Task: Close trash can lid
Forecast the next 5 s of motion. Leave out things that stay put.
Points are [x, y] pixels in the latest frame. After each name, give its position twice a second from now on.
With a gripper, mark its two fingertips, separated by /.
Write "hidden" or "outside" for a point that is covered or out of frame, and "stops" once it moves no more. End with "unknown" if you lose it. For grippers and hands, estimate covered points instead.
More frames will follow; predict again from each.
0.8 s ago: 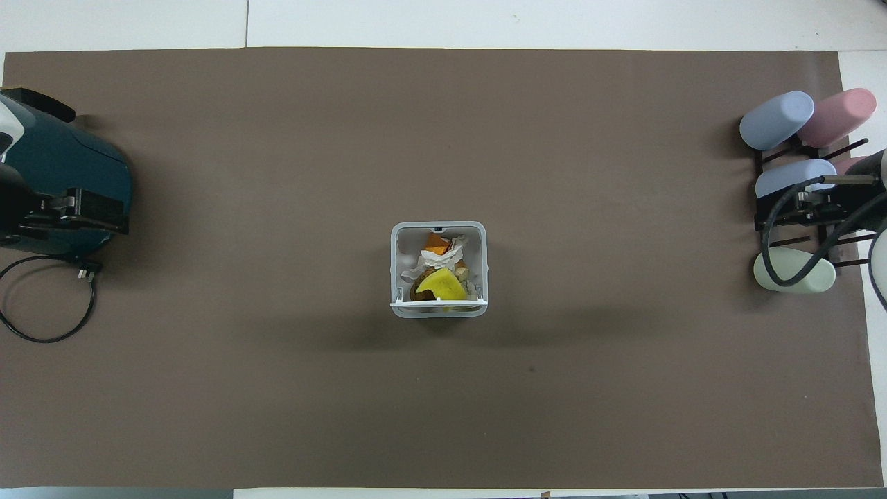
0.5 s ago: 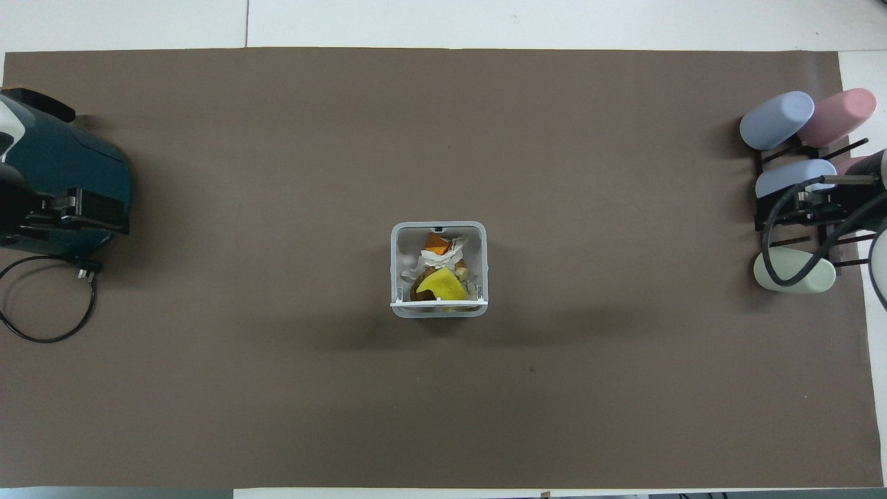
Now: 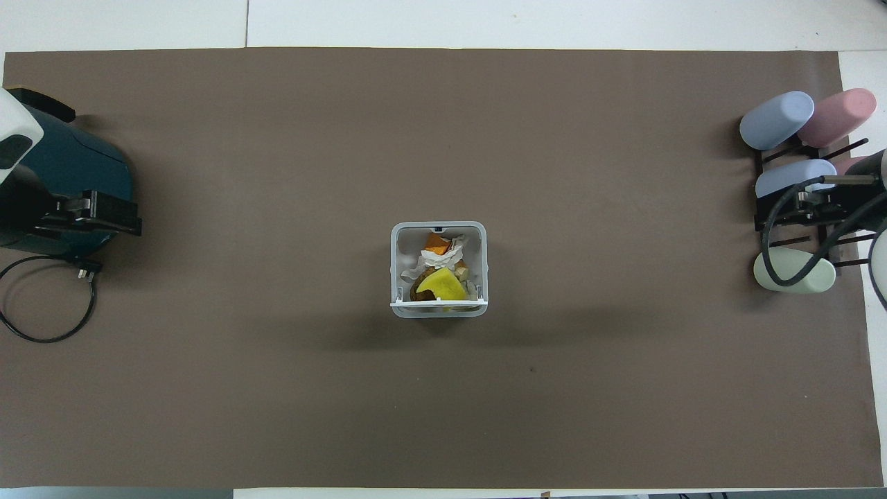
white trash can lid: [439, 305] [439, 305] [439, 305] [439, 298] [439, 279] [439, 270] stops
robot's left gripper: [132, 226]/[56, 230] [243, 253]/[198, 255] [409, 350]/[408, 350] [438, 311]/[438, 311] [429, 247]/[429, 247] [427, 230]/[426, 230] [428, 230]/[427, 230] [429, 230]/[428, 230] [406, 226]/[405, 226] [227, 194]/[186, 198] [120, 217]/[47, 218]

